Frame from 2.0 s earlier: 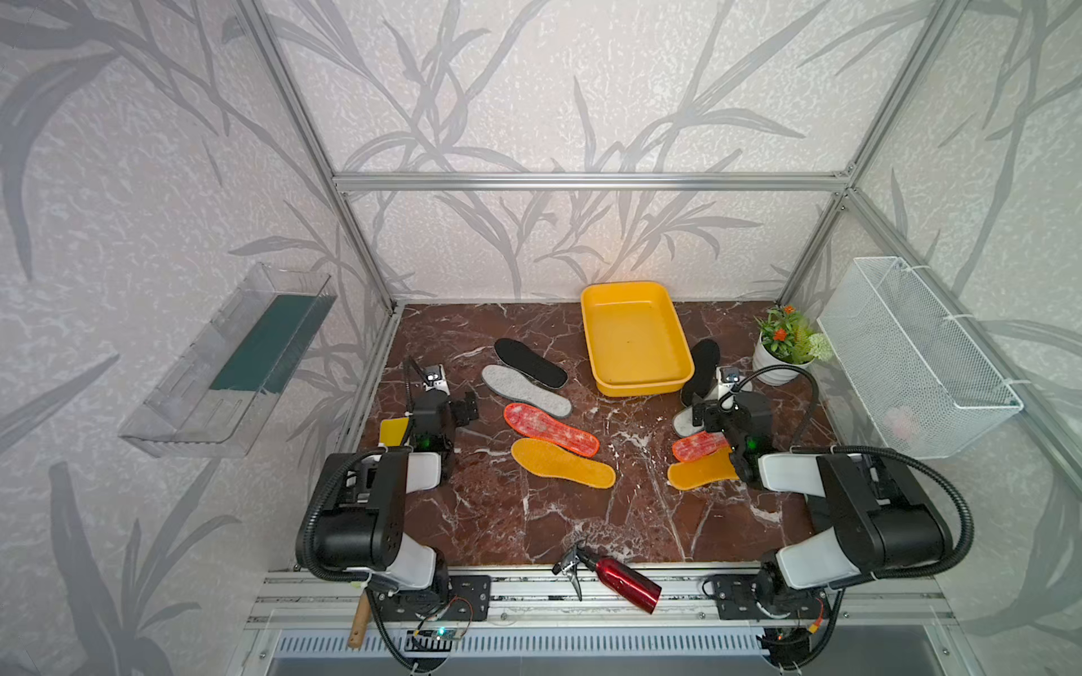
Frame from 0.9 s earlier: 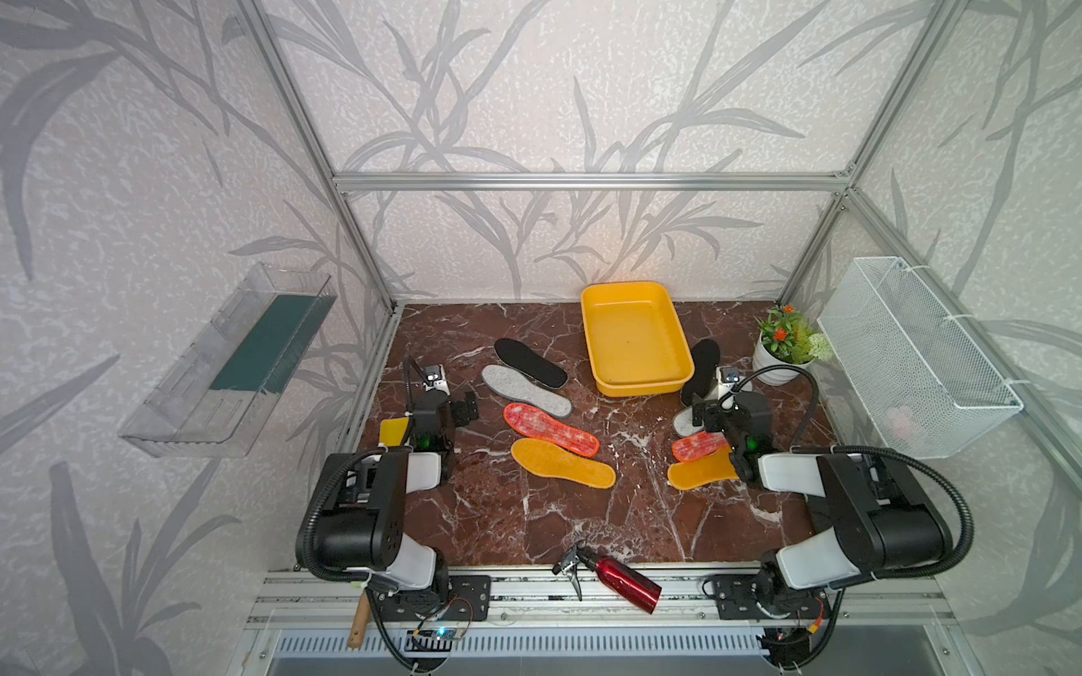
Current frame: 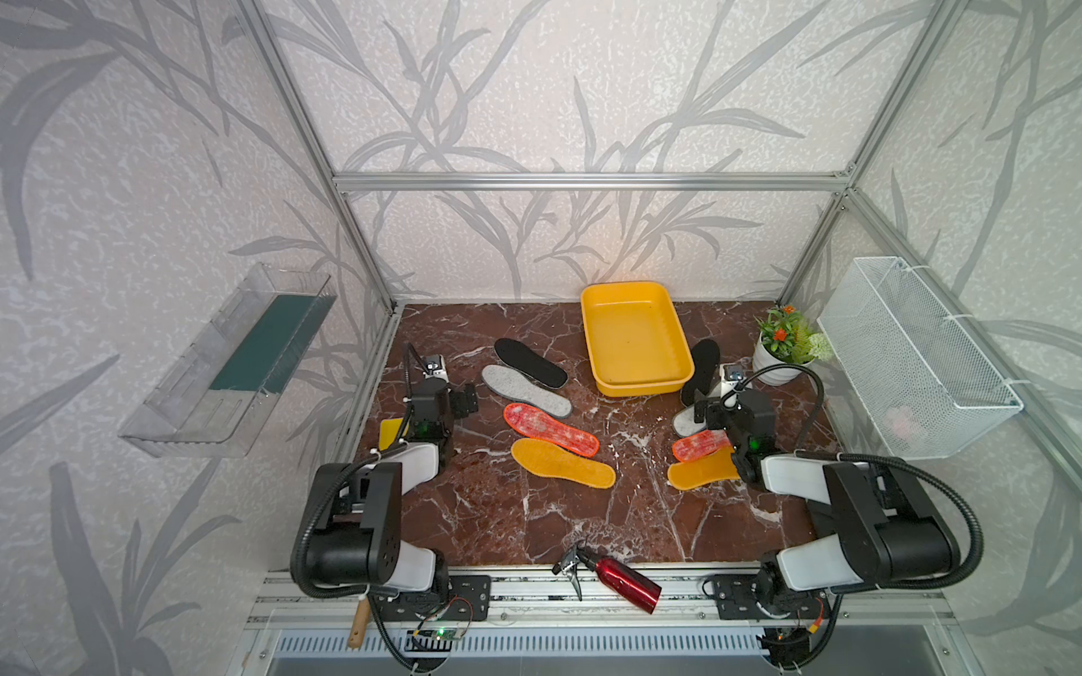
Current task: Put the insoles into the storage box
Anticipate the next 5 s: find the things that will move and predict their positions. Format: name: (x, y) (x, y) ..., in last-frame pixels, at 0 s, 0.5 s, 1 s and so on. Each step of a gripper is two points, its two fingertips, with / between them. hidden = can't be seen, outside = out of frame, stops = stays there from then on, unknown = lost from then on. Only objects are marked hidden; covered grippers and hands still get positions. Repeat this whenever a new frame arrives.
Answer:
robot's left gripper: (427, 388)/(468, 383) (438, 391)/(482, 387) (433, 429)/(476, 410) (455, 437)/(494, 415) (467, 426)/(506, 410) (474, 424)/(513, 411) (473, 426)/(512, 412) (472, 426)/(511, 412) (470, 427)/(509, 413) (464, 427)/(503, 411) (459, 427)/(495, 405)
robot's right gripper: (698, 392)/(740, 389) (691, 386)/(733, 381) (620, 433)/(645, 409) (596, 475)/(610, 446) (585, 479)/(595, 460) (587, 475)/(596, 458) (586, 478)/(595, 462) (582, 483)/(585, 476) (582, 480)/(584, 477) (586, 482)/(587, 480) (591, 464)/(592, 462)

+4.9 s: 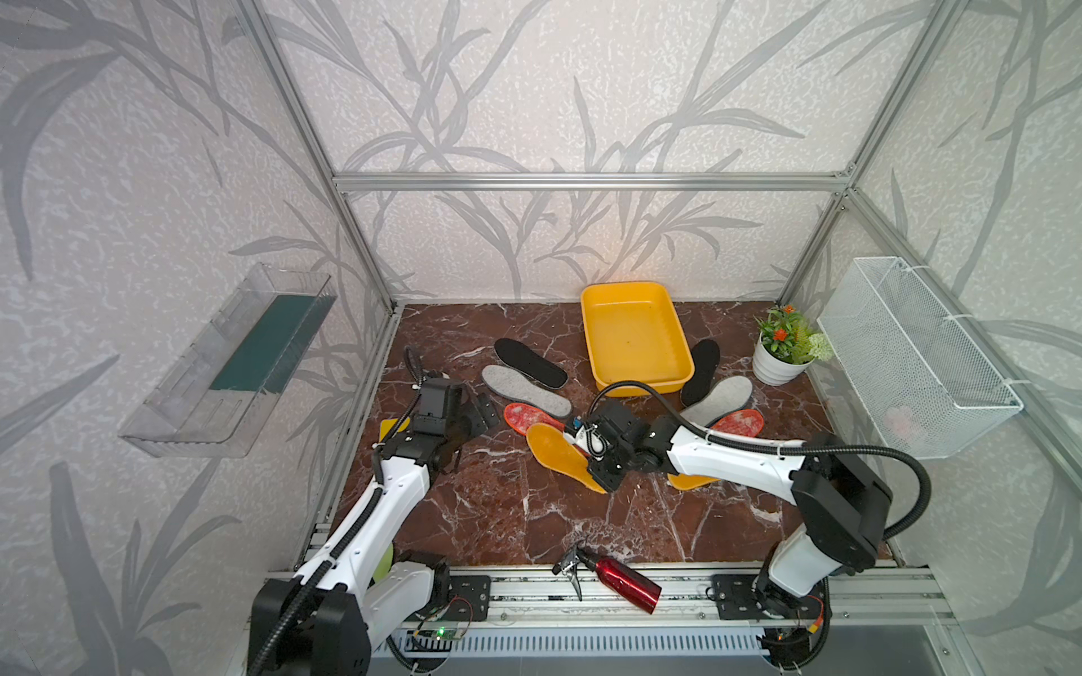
yellow insole: (565, 456) (585, 390) (622, 321) (614, 328) (611, 335) (610, 340) stops
robot's left gripper: (458, 427)/(494, 405) (464, 425)/(499, 403) (468, 422)/(502, 400) (480, 416)/(512, 393) (486, 405)/(516, 383) (488, 402)/(518, 381) (489, 404)/(519, 383) (489, 404)/(520, 383) (489, 405)/(520, 384) (494, 406)/(526, 388) (496, 406)/(530, 389)
robot's right gripper: (590, 471)/(592, 469) (604, 409)/(606, 407) (627, 332)/(629, 332) (619, 341)/(621, 341) (616, 345)/(618, 345) (613, 355)/(615, 355) (615, 367)/(617, 368) (613, 362)/(615, 362) (608, 365)/(619, 366) (610, 354)/(629, 356) (606, 346)/(625, 349)

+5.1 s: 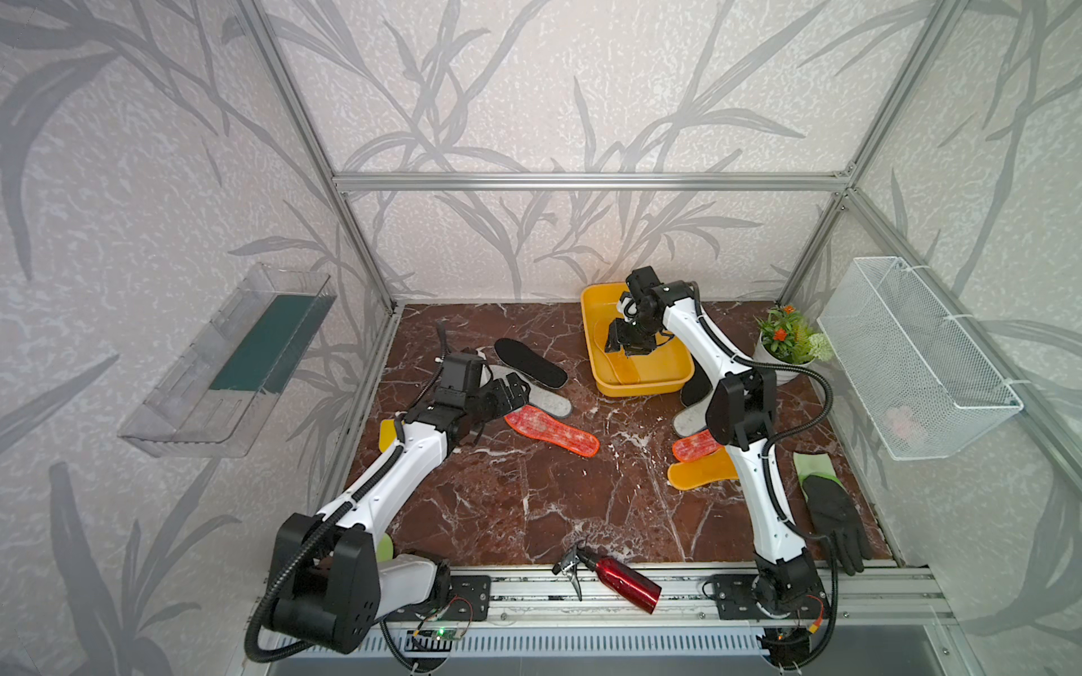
robot's left gripper: (496, 405)/(529, 388) (538, 398)/(574, 394) (583, 406)/(619, 413) (574, 400)/(611, 405) (548, 396)/(586, 396) (543, 396)/(581, 395) (542, 395)/(580, 394) (539, 395)/(578, 393) (533, 395)/(572, 392) stops
robot's right gripper: (606, 349)/(625, 352) (642, 363)/(661, 367) (710, 432)/(733, 442) (731, 476)/(754, 493) (724, 477)/(745, 493) (716, 476)/(735, 490) (717, 464)/(735, 481) (720, 467)/(740, 486) (727, 471)/(740, 483) (733, 471)/(738, 476) (736, 471)/(739, 474)

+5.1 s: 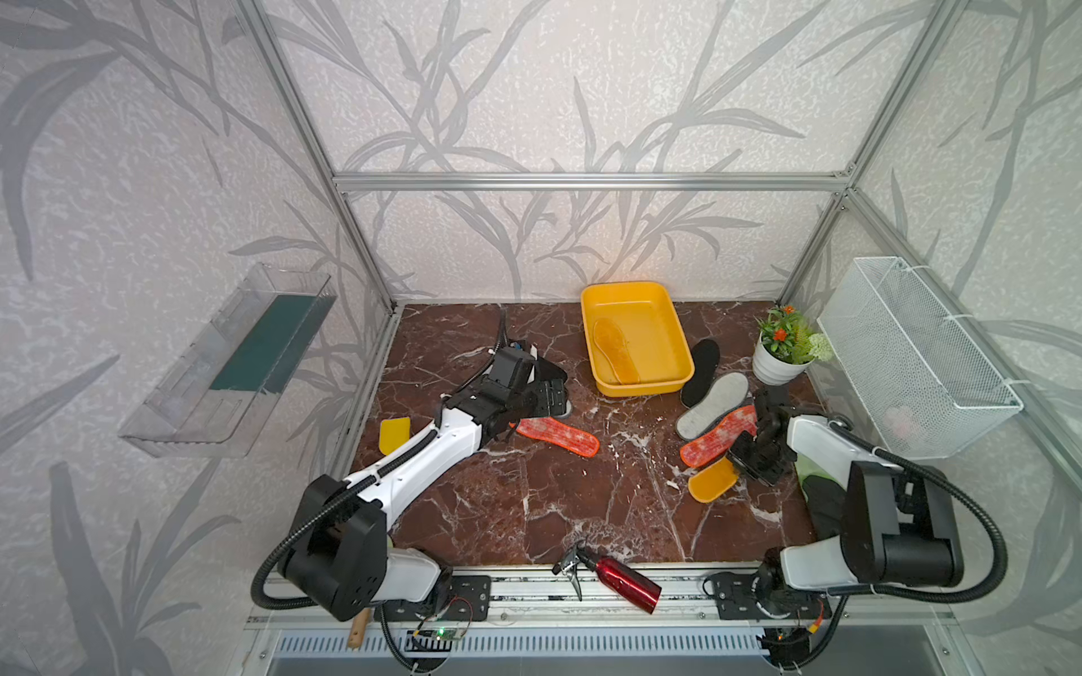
yellow insole: (729, 465) (730, 456) (732, 448) (734, 439) (704, 366) (673, 317) (653, 320) (655, 333) (652, 344) stops
robot's right gripper: (738, 473)/(741, 475) (744, 476)/(746, 478) (750, 468)/(753, 469) (744, 440)/(747, 441) (719, 364)/(721, 365) (679, 308)/(682, 307) (655, 317)/(657, 316) (657, 334)/(659, 333) (657, 337)/(658, 337) (655, 345)/(657, 344) (652, 345)/(662, 342)

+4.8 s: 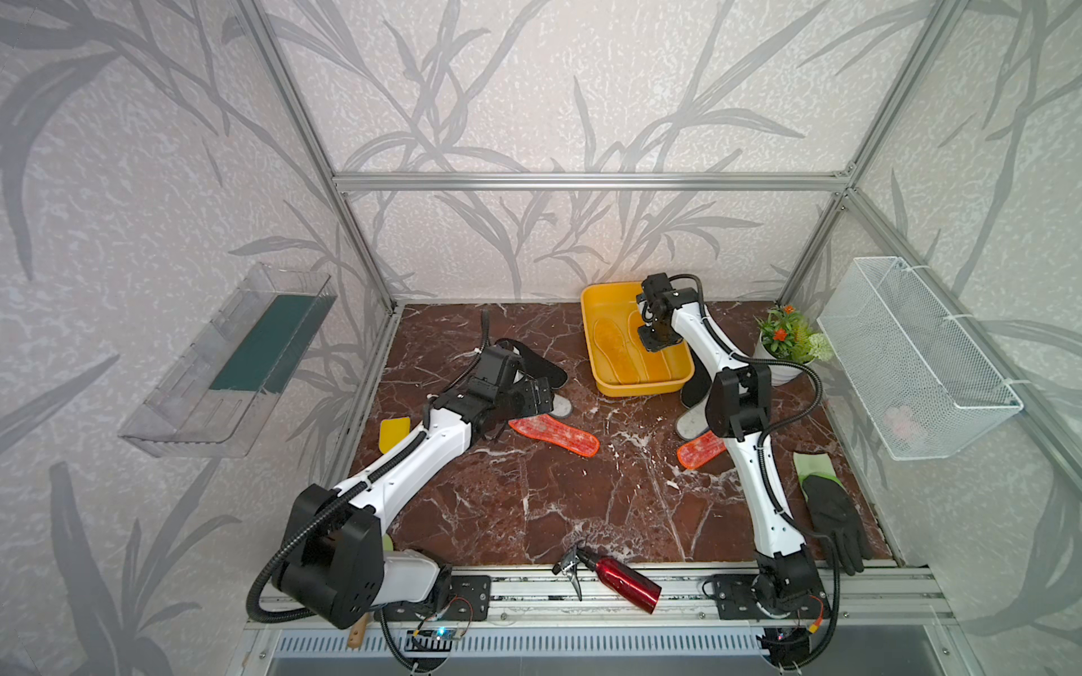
red patterned insole: (549, 429) (549, 429) (549, 429) (549, 429) (549, 429) (549, 429) (549, 429) (538, 434) (527, 443) stops
robot's left gripper: (513, 401)/(552, 393) (511, 401)/(550, 392) (504, 424)/(541, 406) (501, 445)/(534, 419) (497, 451)/(530, 424) (490, 456)/(522, 428) (488, 453)/(520, 425) (486, 458)/(518, 429) (486, 464)/(514, 438) (507, 465)/(532, 444) (516, 460)/(534, 446)
robot's right gripper: (653, 346)/(661, 343) (649, 344)/(661, 339) (643, 325)/(657, 319) (604, 413)/(613, 402) (598, 447)/(609, 436) (593, 442)/(604, 432) (593, 442)/(604, 433) (573, 461)/(582, 451) (554, 476)/(563, 467) (565, 450)/(575, 442) (579, 449)/(588, 442)

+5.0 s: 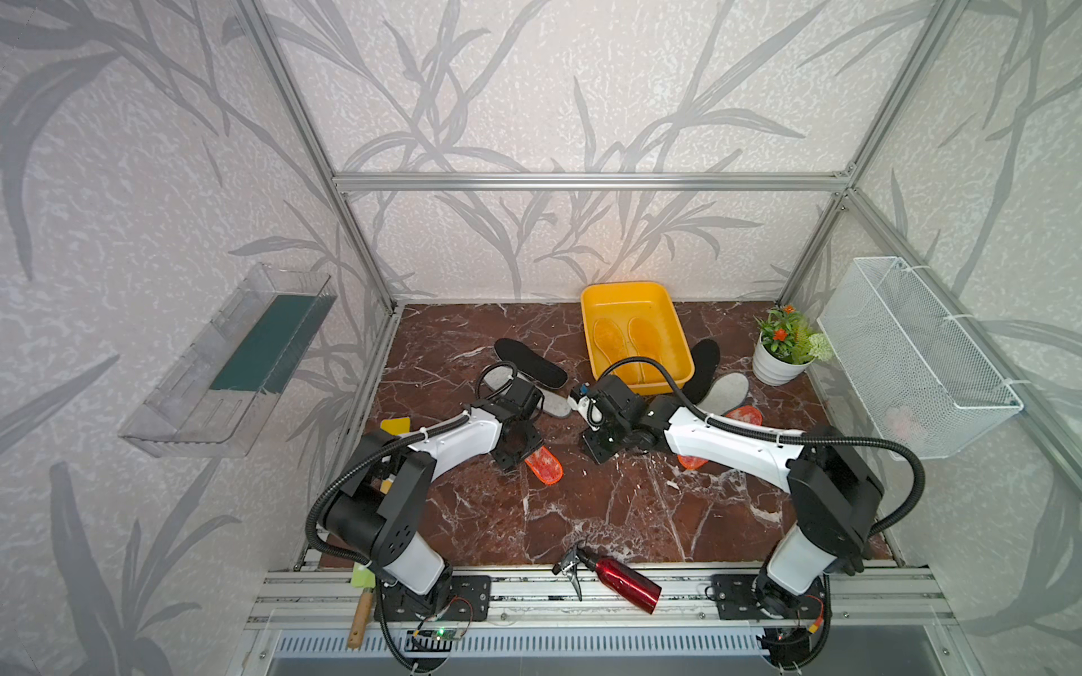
red patterned insole: (529, 444) (529, 444) (531, 442) (529, 440) (541, 406) (573, 377) (589, 373) stops
robot's left gripper: (516, 460)/(534, 446) (522, 457)/(532, 449) (530, 451)/(532, 450) (524, 452)/(525, 451) (532, 418)/(532, 417) (570, 389)/(571, 389) (587, 390)/(587, 390) stops
robot's right gripper: (579, 449)/(588, 442) (582, 448)/(591, 442) (585, 446)/(595, 440) (586, 441)/(596, 434) (591, 414)/(602, 408) (595, 385)/(606, 383) (591, 369)/(601, 368) (604, 364)/(616, 362) (598, 363)/(610, 362) (592, 364)/(602, 363) (592, 363)/(600, 363)

